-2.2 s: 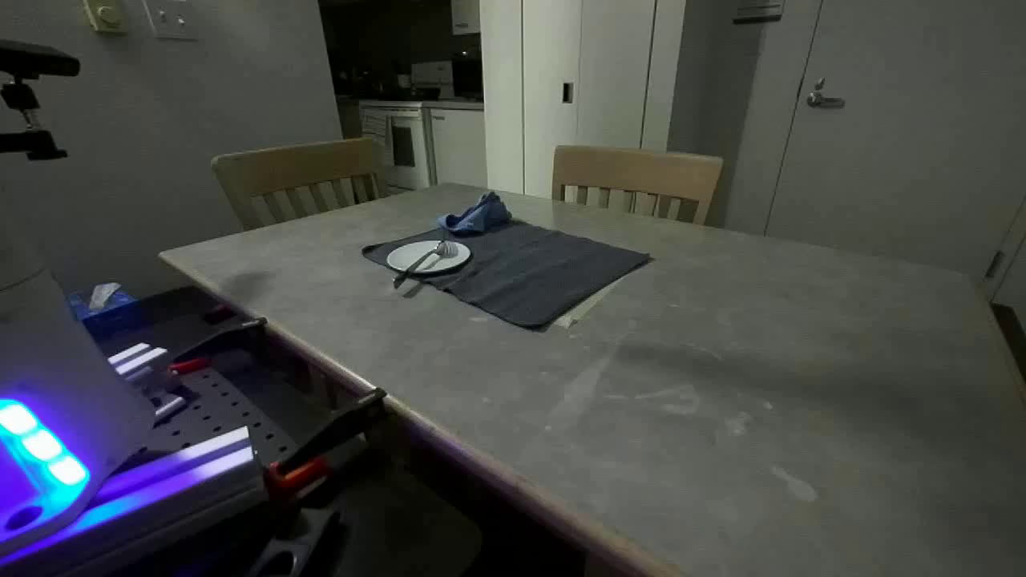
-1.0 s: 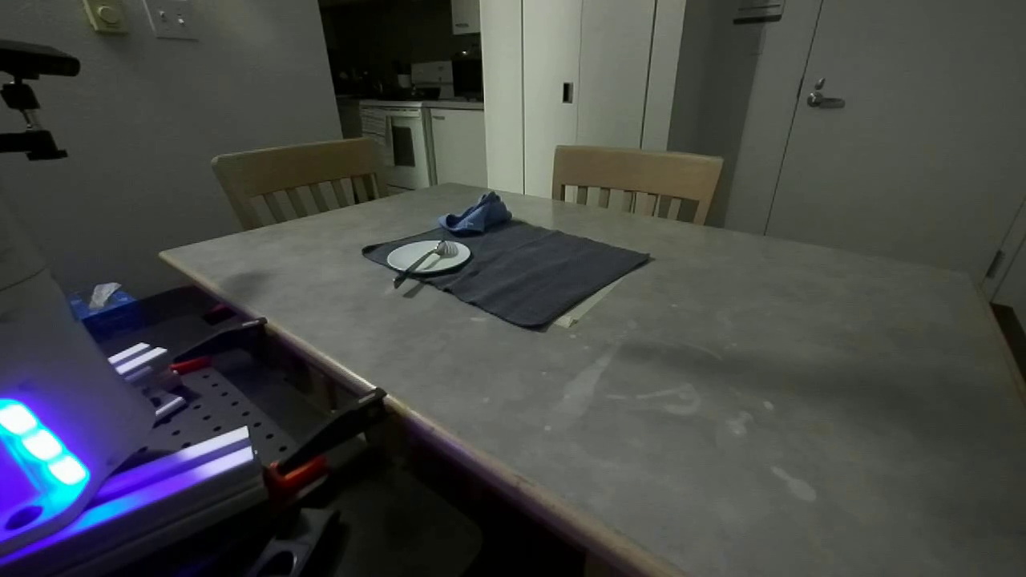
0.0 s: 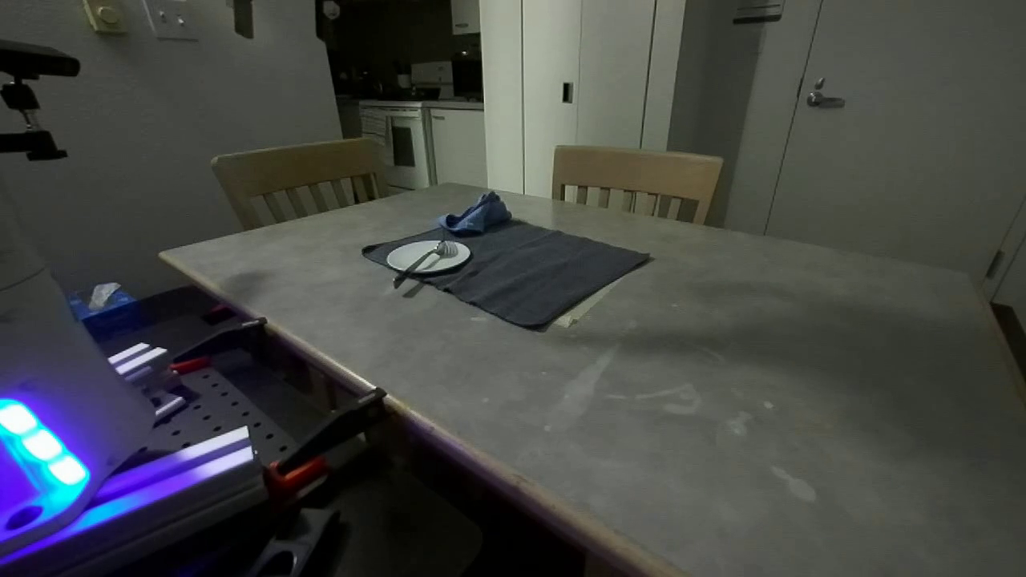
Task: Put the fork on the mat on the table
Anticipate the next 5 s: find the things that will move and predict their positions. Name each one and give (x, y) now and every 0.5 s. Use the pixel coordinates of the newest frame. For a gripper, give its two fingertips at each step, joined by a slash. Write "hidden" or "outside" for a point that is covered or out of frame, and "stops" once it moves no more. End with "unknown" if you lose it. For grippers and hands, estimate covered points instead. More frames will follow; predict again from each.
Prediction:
gripper: (321, 39)/(248, 35) (321, 40)/(248, 35) (331, 51)/(258, 47) (356, 73)/(284, 71) (381, 114)/(314, 111) (403, 165)/(340, 161) (403, 188)/(342, 181) (411, 208)/(349, 203) (423, 245)/(362, 239) (423, 279)/(364, 272) (420, 280)/(362, 272)

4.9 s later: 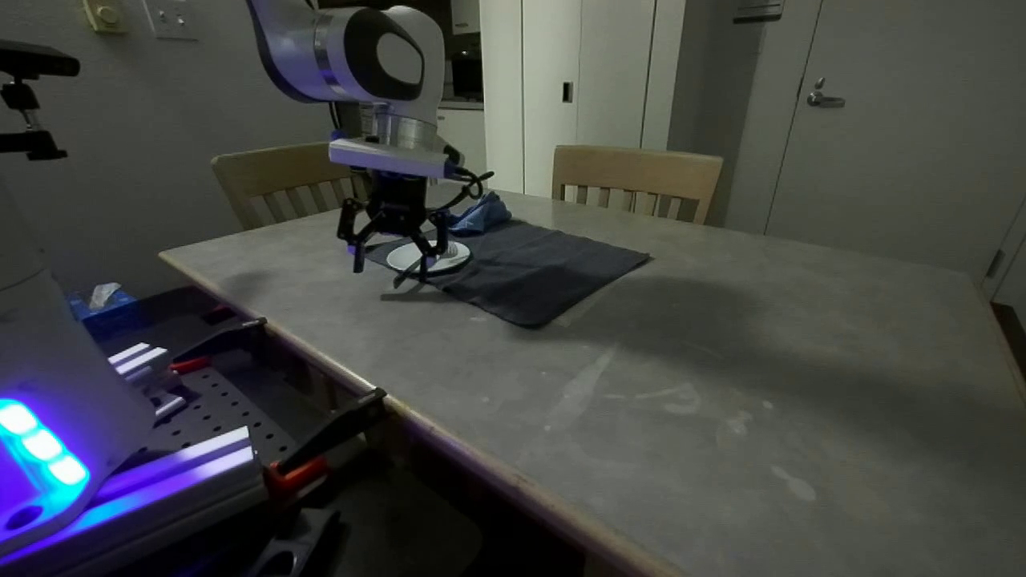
silver fork: (422, 261) (422, 261) (422, 261) (422, 261) (422, 261) (422, 261) (422, 261) (422, 261) (423, 258) (430, 250) (439, 242)
gripper: (420, 280)/(362, 272) (422, 278)/(367, 274) (428, 279)/(374, 276) (430, 281)/(377, 278) (427, 284)/(374, 281) (420, 286)/(385, 284) (412, 282)/(398, 280) (409, 279)/(407, 279) (410, 278)/(408, 278) (412, 271)/(410, 270) (425, 258)/(423, 257)

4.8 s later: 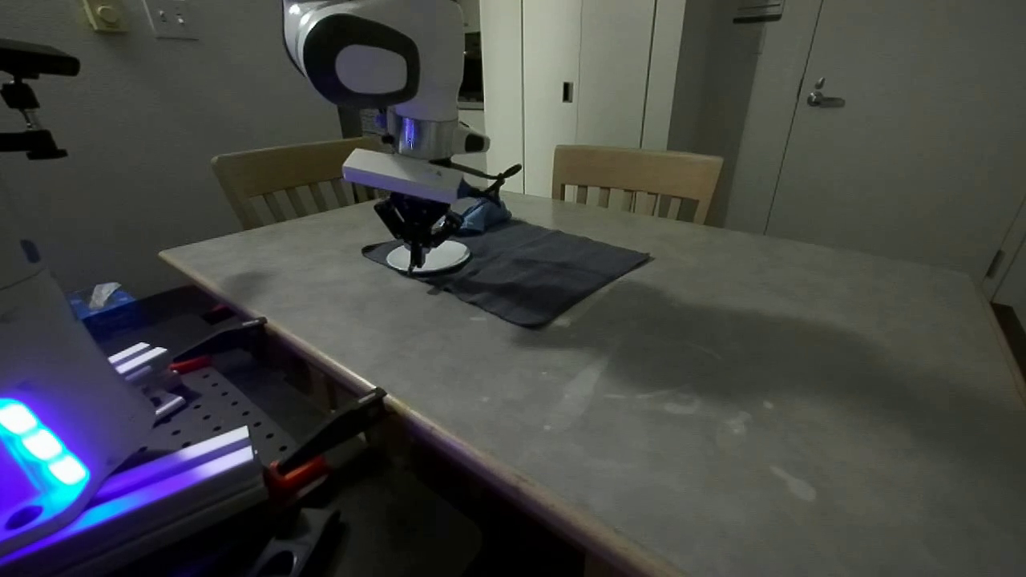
silver fork: (434, 245) (445, 236) (444, 240) (456, 241) (473, 231) (500, 246) (514, 258) (519, 258) stops
gripper: (419, 264)/(417, 264) (435, 251)/(433, 251) (432, 257)/(430, 256) (444, 256)/(441, 255) (460, 245)/(459, 244) (483, 264)/(481, 263) (495, 270)/(493, 269) (495, 270)/(494, 268) (489, 271)/(487, 270) (487, 275)/(485, 274) (493, 278)/(471, 260)

